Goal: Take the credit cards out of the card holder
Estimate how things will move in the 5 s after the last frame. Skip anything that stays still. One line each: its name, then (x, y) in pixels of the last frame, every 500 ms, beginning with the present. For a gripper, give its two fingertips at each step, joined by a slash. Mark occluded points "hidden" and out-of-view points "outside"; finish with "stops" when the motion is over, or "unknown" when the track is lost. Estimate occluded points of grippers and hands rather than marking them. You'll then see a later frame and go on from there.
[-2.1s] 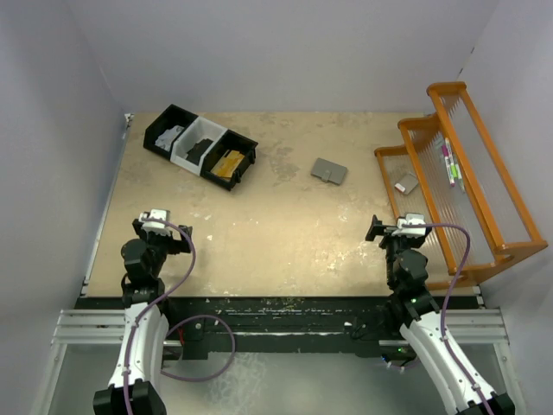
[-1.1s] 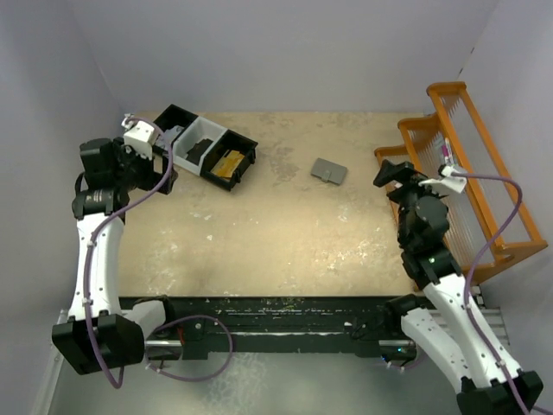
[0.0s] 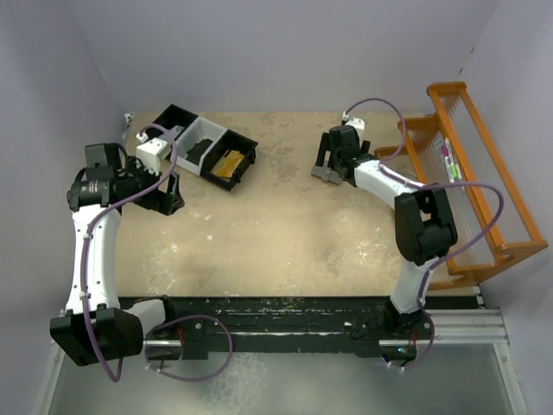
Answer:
grey card holder: (329, 171) (329, 171) hidden (321, 176) (316, 180) (299, 196) (287, 224) (279, 241) stops
black and white three-compartment tray: (200, 147) (200, 147) (200, 147) (200, 147) (201, 147) (203, 148) (209, 154) (213, 159) (214, 160) (216, 160) (226, 171)
robot's left gripper: (156, 191)/(183, 203) (157, 192)/(183, 203) (167, 169)/(191, 177) (192, 160)/(212, 167) (195, 159)/(214, 166) (204, 163)/(214, 167) (221, 170)/(228, 173) (224, 173)/(238, 181) (177, 158)/(198, 165) (192, 171)/(201, 174) (203, 184)/(211, 186)
robot's right gripper: (324, 158)/(351, 164) (314, 168)/(340, 172) (297, 188)/(320, 187) (312, 155)/(339, 158) (305, 173)/(330, 172) (293, 186)/(316, 181) (276, 236)/(296, 228) (264, 239)/(287, 230) (261, 196)/(287, 189) (274, 216)/(299, 209) (270, 237)/(296, 227)

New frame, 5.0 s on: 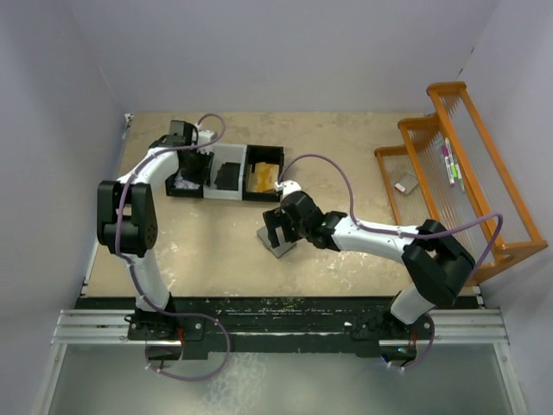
grey card holder: (277, 240) (277, 240) (270, 240) (243, 233) (227, 190) (221, 182) (219, 181) (219, 184) (219, 193) (216, 196) (209, 191)
black and white three-compartment tray: (226, 171) (237, 183) stops
robot's left gripper: (202, 183)/(210, 185) (203, 183)/(222, 188) (176, 184)/(200, 188) (180, 187)/(204, 191) (204, 191)/(217, 191) (209, 187)/(217, 186) (210, 185)/(216, 185) (210, 186)/(210, 186) (208, 192)/(209, 192) (208, 198)/(209, 200) (187, 175)/(204, 190)
robot's right gripper: (269, 236)/(295, 226) (269, 252)/(294, 238) (267, 252)/(283, 240) (244, 247)/(258, 234) (224, 210)/(241, 197) (217, 202)/(235, 189) (216, 201)/(232, 188) (212, 207)/(235, 186) (232, 206)/(237, 189) (225, 203)/(223, 199) (223, 177)/(224, 177)

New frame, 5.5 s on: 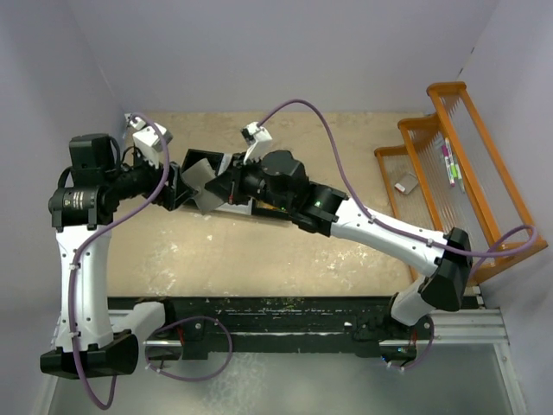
grey card holder: (203, 186) (198, 189) (194, 192) (193, 197) (193, 196) (191, 193) (188, 189) (189, 190) (186, 190) (185, 191) (189, 196)
robot's left gripper: (173, 175)/(195, 191) (177, 183)/(196, 199) (171, 178)/(187, 190) (172, 186)/(189, 198) (178, 195)/(189, 203) (179, 199)/(186, 202) (165, 192)/(184, 206) (169, 194)/(183, 204) (168, 193)/(177, 199) (167, 195)/(167, 195) (169, 194)/(169, 195)
robot's right gripper: (209, 182)/(210, 182) (201, 182)/(202, 182) (191, 190)/(192, 190) (193, 196)/(194, 196) (194, 196)/(195, 195) (192, 186)/(193, 186) (188, 187)/(189, 187) (188, 191)/(189, 191) (186, 190)/(187, 190) (182, 191)/(182, 191) (189, 198)/(190, 198)

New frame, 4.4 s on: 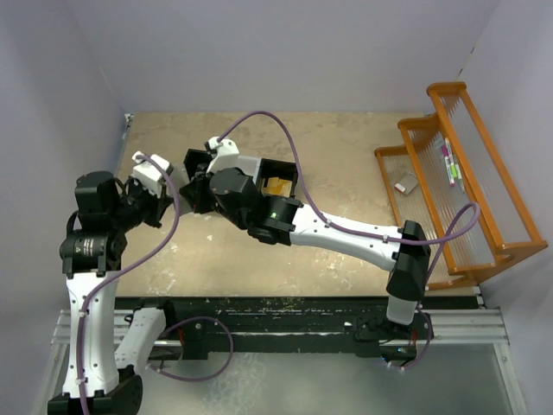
grey card holder: (184, 190) (188, 195) (191, 200) (188, 195) (188, 196) (189, 199) (193, 201) (196, 196) stops
robot's left gripper: (170, 196)/(171, 197) (171, 198)/(171, 198) (169, 185)/(177, 187) (178, 200)/(191, 211) (177, 199)/(183, 204) (175, 200)/(176, 201) (159, 195)/(172, 199) (170, 198)/(187, 204) (168, 197)/(178, 199) (171, 199)/(186, 201) (173, 199)/(180, 200)
robot's right gripper: (182, 191)/(183, 190) (189, 195)/(190, 195) (190, 208)/(191, 208) (192, 192)/(193, 191) (188, 198)/(189, 197) (189, 198)/(189, 198) (191, 200)/(192, 200) (202, 193)/(203, 192) stops

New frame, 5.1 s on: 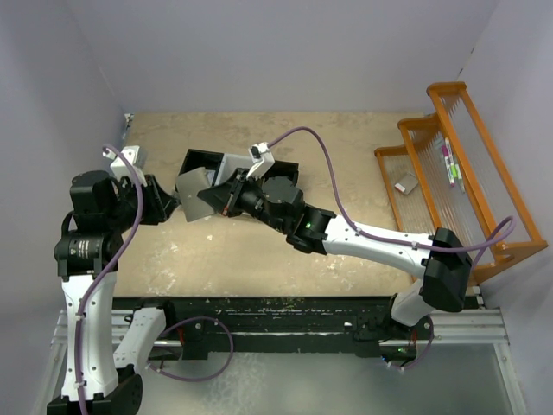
grey card holder: (195, 194) (193, 192) (193, 192) (197, 191) (192, 197) (202, 201) (213, 205) (213, 214) (213, 221) (214, 226) (213, 219)
robot's left gripper: (171, 199)/(178, 199) (174, 200)/(181, 200) (180, 200)/(180, 200) (180, 199)/(180, 199) (176, 192)/(176, 192) (176, 187)/(177, 187) (189, 191)/(189, 191) (186, 188)/(200, 199) (174, 197)/(194, 210) (185, 203)/(197, 214) (202, 210)/(202, 210)
robot's right gripper: (200, 193)/(201, 193) (198, 192)/(199, 192) (199, 192)/(199, 192) (204, 190)/(204, 190) (198, 194)/(208, 197) (212, 196)/(225, 192) (212, 201)/(219, 186) (212, 200)/(212, 200) (211, 208)/(211, 208) (209, 213)/(209, 213) (220, 220)/(213, 207)

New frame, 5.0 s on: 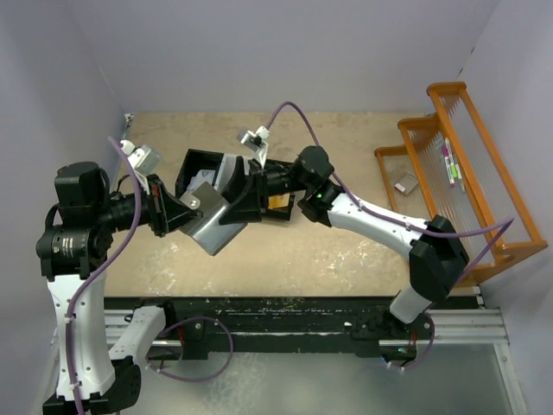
grey card holder: (213, 219) (216, 212) (215, 206) (214, 199) (212, 196) (211, 198) (213, 205) (207, 199) (199, 201) (196, 200) (200, 205)
robot's left gripper: (202, 210)/(202, 210) (206, 200)/(206, 201) (206, 196)/(207, 196) (206, 192)/(207, 192) (205, 189)/(205, 189) (208, 195)/(208, 196) (208, 200)/(209, 202) (184, 195)/(203, 214) (173, 196)/(198, 216) (153, 191)/(179, 204) (146, 190)/(172, 199)
robot's right gripper: (219, 220)/(213, 207) (240, 232)/(233, 221) (239, 232)/(235, 222) (234, 215)/(234, 212) (226, 213)/(227, 210) (215, 198)/(221, 186) (213, 194)/(214, 193) (205, 182)/(206, 181) (197, 189)/(199, 188) (200, 187)/(202, 187) (205, 198)/(206, 197)

